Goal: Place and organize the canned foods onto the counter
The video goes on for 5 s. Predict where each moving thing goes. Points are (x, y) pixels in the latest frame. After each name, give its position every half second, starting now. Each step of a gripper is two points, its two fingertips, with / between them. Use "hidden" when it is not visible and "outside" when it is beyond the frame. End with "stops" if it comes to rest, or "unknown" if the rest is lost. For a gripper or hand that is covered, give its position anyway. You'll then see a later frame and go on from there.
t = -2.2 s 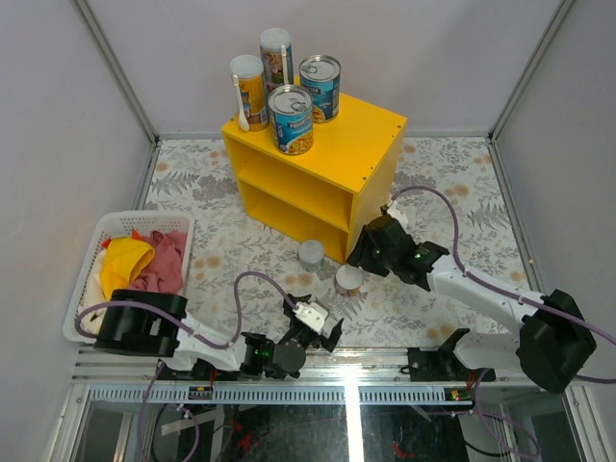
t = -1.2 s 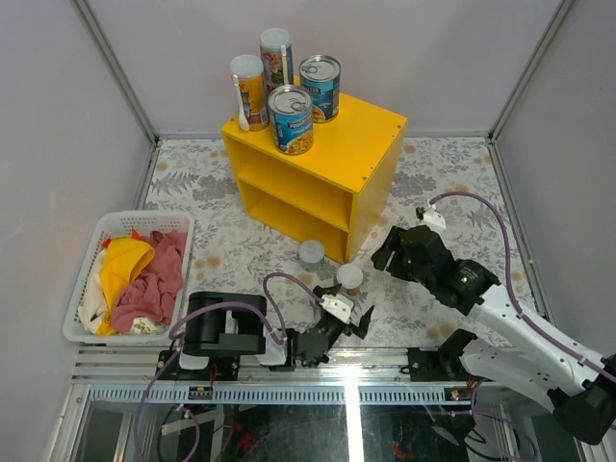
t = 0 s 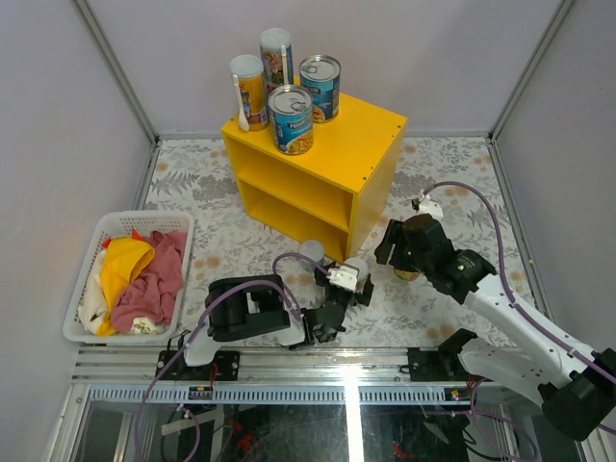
small yellow can with white lid: (354, 272) (352, 272) (350, 275) (349, 281) (347, 277) (347, 225) (350, 164) (352, 130) hidden hidden hidden
robot's left gripper: (335, 261)/(366, 271) (336, 258)/(365, 266) (340, 259)/(361, 265) (344, 266)/(365, 274) (343, 264)/(366, 278) (342, 220)/(371, 237) (332, 141)/(362, 151) (347, 103)/(376, 111) (349, 90)/(376, 95) (345, 95)/(372, 98) (342, 96)/(368, 99)

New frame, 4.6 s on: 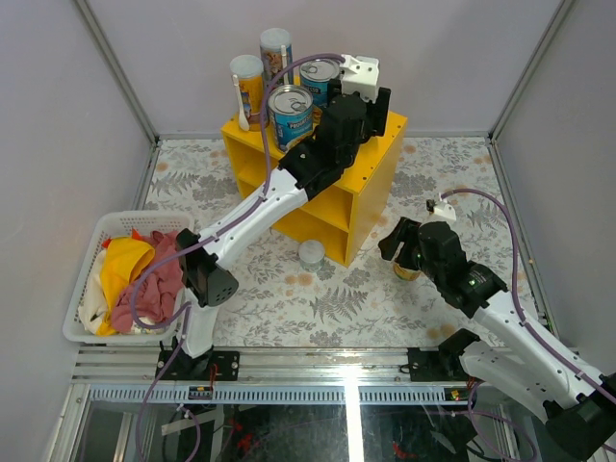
robot's left gripper: (345, 96)/(372, 100) (341, 96)/(367, 98) (337, 94)/(363, 96) (336, 100)/(373, 102) (332, 95)/(371, 96) (357, 99)/(399, 107) (317, 228)/(358, 242) (284, 279)/(322, 283) (261, 287)/(295, 294) (299, 259)/(342, 259) (292, 239)/(334, 251)

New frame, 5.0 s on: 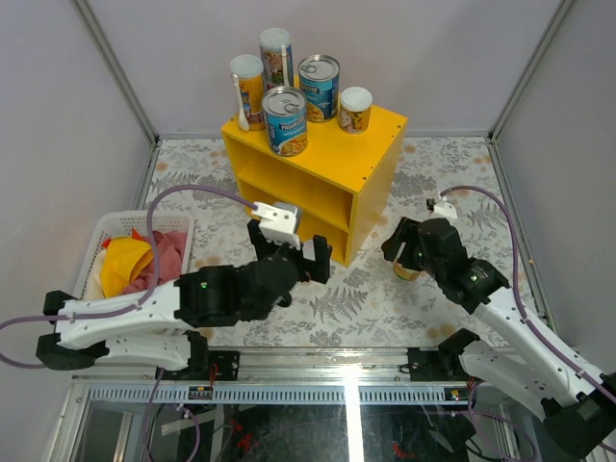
small grey can with plastic lid: (311, 255) (311, 255) (311, 255) (311, 255) (311, 255) (311, 255) (311, 255) (311, 255) (313, 251) (322, 238) (333, 216)
robot's left gripper: (291, 237)/(332, 249) (316, 258)/(344, 278) (292, 268)/(320, 284) (288, 254)/(317, 266) (297, 245)/(326, 257) (299, 238)/(328, 248) (302, 238)/(325, 247) (305, 238)/(324, 245) (310, 235)/(329, 245) (316, 239)/(336, 255) (333, 191)/(358, 210)
robot's right gripper: (383, 245)/(406, 250) (385, 245)/(407, 251) (385, 249)/(406, 257) (383, 248)/(404, 256) (381, 249)/(403, 256) (381, 249)/(403, 256) (383, 246)/(405, 253) (383, 245)/(405, 252) (384, 245)/(406, 251) (389, 244)/(412, 249) (397, 249)/(422, 254)

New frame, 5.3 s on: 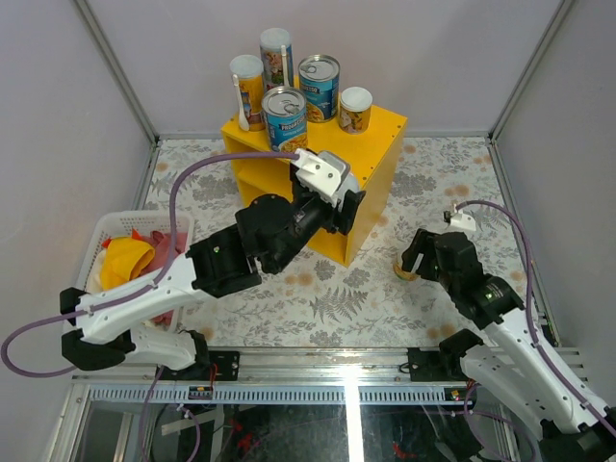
small grey can with plastic lid: (340, 194) (338, 153) (328, 132) (331, 140) stops
orange and green can with translucent lid: (408, 263) (408, 263) (408, 263) (408, 263) (409, 263) (410, 263) (411, 262) (410, 262) (411, 264) (413, 269) (412, 276)
robot's left gripper: (335, 172)/(362, 189) (328, 131)/(357, 142) (316, 108)/(344, 114) (320, 119)/(347, 125) (324, 122)/(351, 127) (324, 122)/(350, 126) (322, 122)/(350, 127) (317, 127)/(351, 134) (308, 122)/(348, 129) (318, 121)/(360, 132) (287, 131)/(333, 139)
robot's right gripper: (404, 254)/(431, 259) (407, 257)/(437, 264) (406, 256)/(437, 264) (404, 260)/(435, 268) (401, 262)/(432, 270) (397, 262)/(429, 270) (394, 259)/(426, 267) (398, 257)/(424, 263) (399, 258)/(425, 263) (405, 260)/(431, 264) (431, 214)/(431, 214)

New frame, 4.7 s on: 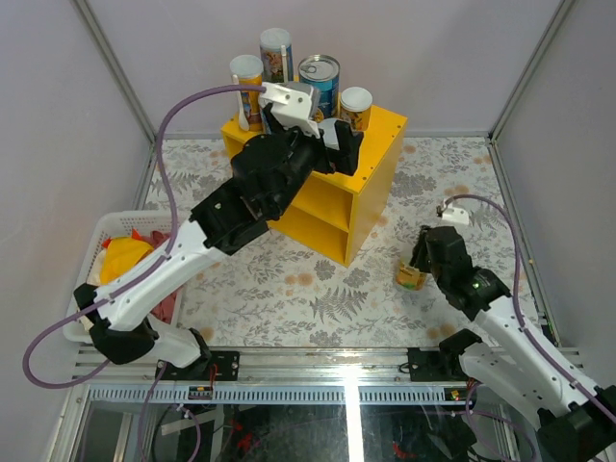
robot's left gripper: (314, 119)/(358, 129) (289, 142)/(334, 150) (312, 212)/(350, 229) (325, 262)/(358, 286) (347, 287)/(374, 317) (382, 292)/(405, 323) (397, 280)/(420, 308) (393, 271)/(419, 294) (393, 262)/(420, 283) (403, 260)/(429, 282) (405, 261)/(425, 277)
robot's right gripper: (414, 249)/(429, 252) (429, 213)/(435, 214) (412, 241)/(442, 246) (401, 264)/(434, 269) (409, 250)/(442, 259) (418, 237)/(453, 249) (422, 237)/(457, 250) (421, 235)/(457, 247) (416, 232)/(452, 242) stops

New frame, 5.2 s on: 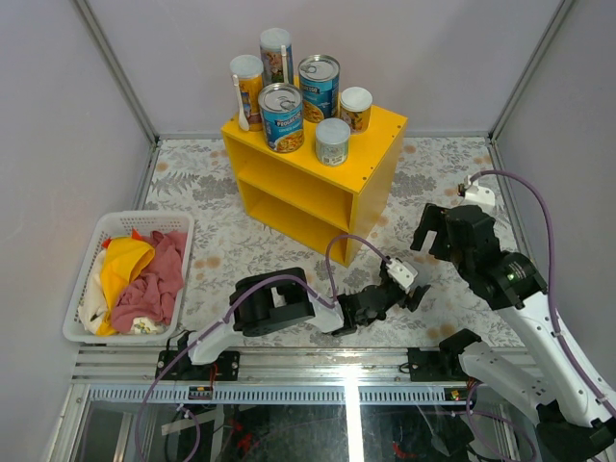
orange and green can with translucent lid: (409, 280) (408, 274) (406, 254) (397, 209) (383, 164) (380, 150) (378, 143) (374, 140) (371, 140) (372, 142) (375, 143)
robot's left gripper: (406, 262)/(425, 278) (411, 260)/(431, 281) (397, 241)/(419, 264) (385, 187)/(415, 210) (370, 142)/(402, 159) (365, 129)/(395, 142) (363, 123)/(394, 133) (358, 119)/(390, 127) (355, 119)/(387, 124) (357, 114)/(397, 119) (360, 117)/(402, 123)
robot's right gripper: (417, 232)/(454, 240) (422, 227)/(460, 235) (423, 212)/(461, 222) (420, 205)/(457, 216) (422, 201)/(459, 212) (423, 198)/(460, 209) (423, 197)/(460, 208) (420, 197)/(456, 207) (414, 193)/(450, 200) stops

